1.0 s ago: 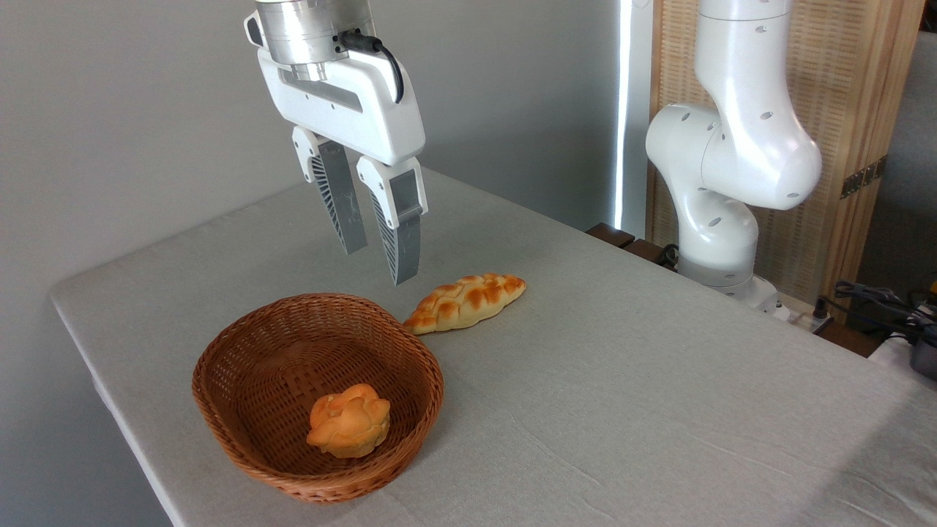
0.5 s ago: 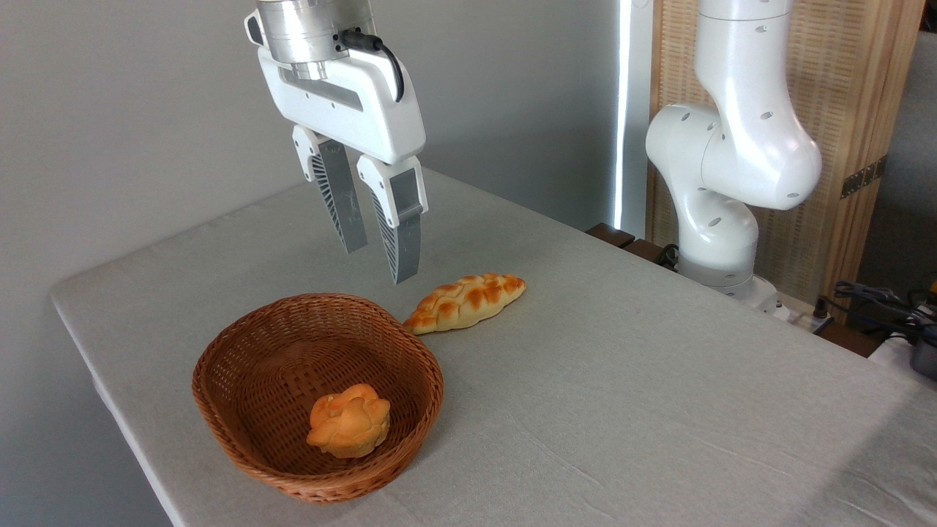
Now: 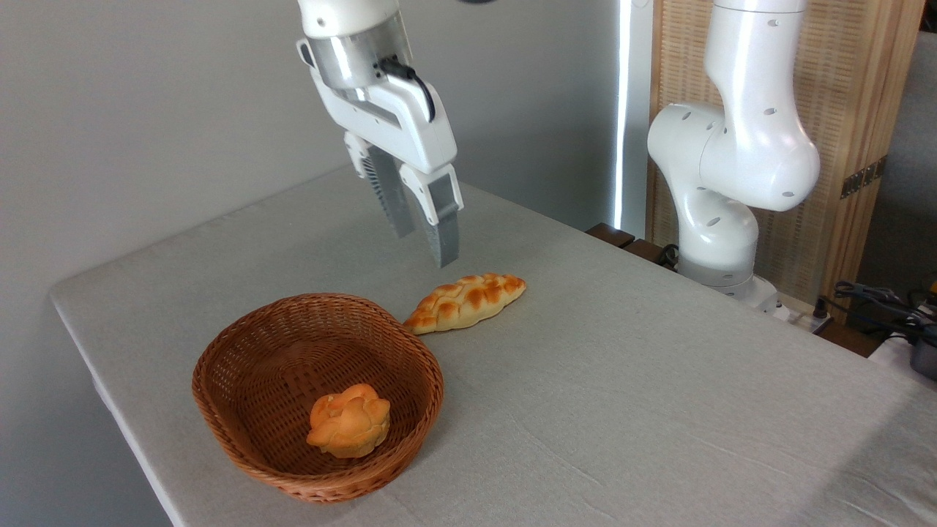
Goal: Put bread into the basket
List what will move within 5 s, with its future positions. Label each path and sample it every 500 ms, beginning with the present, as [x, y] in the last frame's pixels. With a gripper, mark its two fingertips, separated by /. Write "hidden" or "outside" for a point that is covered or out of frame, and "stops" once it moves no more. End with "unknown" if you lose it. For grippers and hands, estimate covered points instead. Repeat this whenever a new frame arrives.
long braided bread: [464, 303] [464, 302] [464, 302] [468, 298] [474, 292] [444, 298] [362, 321] [296, 345] [298, 369] [300, 394] [300, 394]
robot gripper: [406, 234]/[448, 263] [423, 264]/[458, 289] [440, 294]/[467, 314] [450, 300]/[472, 316] [455, 291]/[472, 304] [427, 293]/[440, 306] [347, 312]/[359, 327] [286, 323]/[298, 341] [297, 299]/[318, 324] [307, 275]/[338, 307] [332, 224]/[379, 258]

